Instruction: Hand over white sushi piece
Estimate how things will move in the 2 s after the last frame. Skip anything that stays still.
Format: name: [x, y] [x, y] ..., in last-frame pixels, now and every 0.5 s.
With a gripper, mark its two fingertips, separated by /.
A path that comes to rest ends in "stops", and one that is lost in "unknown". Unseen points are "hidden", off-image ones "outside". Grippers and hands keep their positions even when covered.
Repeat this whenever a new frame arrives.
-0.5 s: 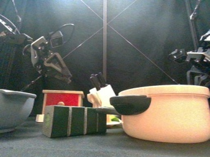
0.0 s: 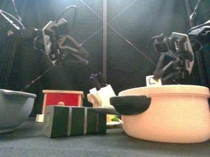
white sushi piece: [154, 82] [126, 75] [115, 74] stops
left gripper: [88, 55]/[87, 63] [109, 56]/[106, 72] [116, 65]/[111, 79] [115, 68]/[111, 77] [114, 70]/[111, 75]
right gripper: [155, 79]/[157, 81] [128, 71]/[131, 74] [116, 71]/[118, 73] stops

